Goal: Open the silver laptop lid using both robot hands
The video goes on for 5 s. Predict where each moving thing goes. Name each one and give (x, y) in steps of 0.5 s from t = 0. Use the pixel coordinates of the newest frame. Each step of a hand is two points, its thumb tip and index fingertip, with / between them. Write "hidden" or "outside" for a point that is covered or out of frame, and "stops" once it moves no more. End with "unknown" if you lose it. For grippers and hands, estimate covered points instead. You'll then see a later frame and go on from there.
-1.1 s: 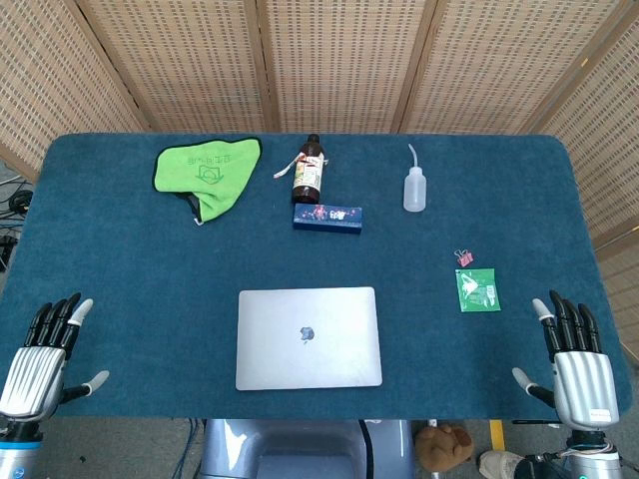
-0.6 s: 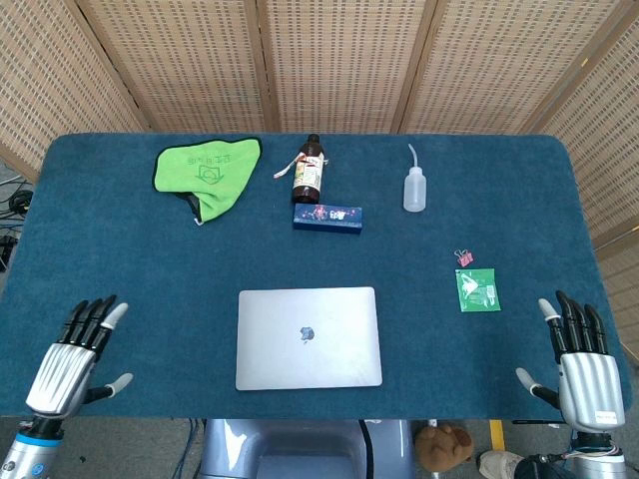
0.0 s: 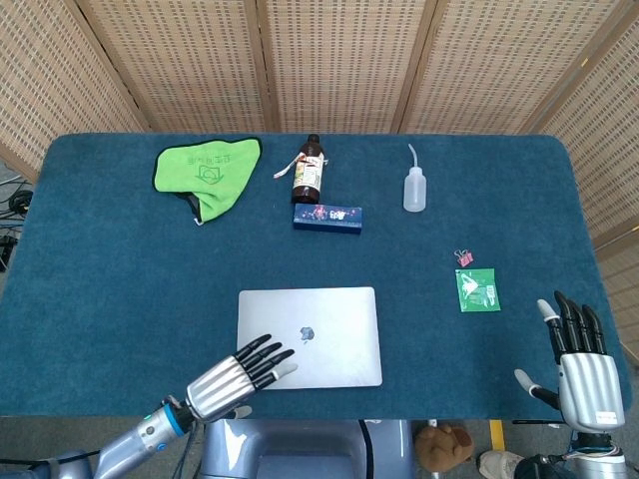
silver laptop: (309, 338) (309, 338) (308, 337) (313, 325) (312, 311) (309, 299) (307, 296) (305, 294) stops
left robot hand: (250, 409)/(297, 366) (306, 392)/(350, 365) (314, 386)/(358, 356) (315, 375)/(356, 352) (312, 358)/(353, 334) (308, 332)/(346, 305) (305, 323)/(342, 295) (302, 317)/(337, 288) (298, 314)/(332, 285) (299, 313)/(333, 284) (292, 296)/(326, 264)
right robot hand: (516, 370)/(539, 300) (513, 371)/(536, 300) (515, 370)/(537, 299) (516, 369)/(540, 298) (509, 374)/(528, 302) (469, 385)/(455, 349) (416, 380)/(392, 356) (383, 365)/(362, 344) (371, 361)/(350, 337) stops

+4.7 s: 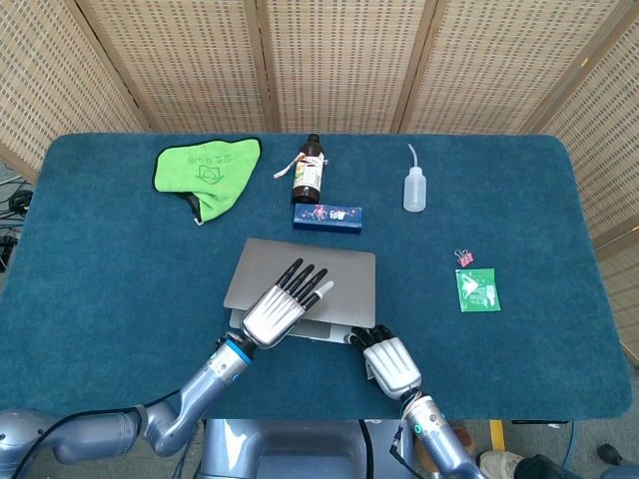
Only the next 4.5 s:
silver laptop: (303, 290) (303, 290) (304, 289) (305, 287) (306, 281) (307, 276) stops
left robot hand: (298, 311)/(332, 282) (289, 286)/(322, 252) (283, 262)/(314, 221) (278, 239)/(304, 192) (276, 223)/(299, 177) (274, 213)/(295, 163) (273, 207)/(293, 158) (270, 200)/(289, 150) (259, 202)/(281, 148) (217, 211)/(236, 142)
right robot hand: (367, 361)/(347, 337) (368, 361)/(348, 339) (368, 361)/(348, 339) (368, 361)/(348, 339) (367, 360)/(347, 338) (370, 358)/(350, 335) (372, 357)/(352, 334) (375, 356)/(355, 333) (378, 354)/(356, 329) (392, 335)/(368, 301)

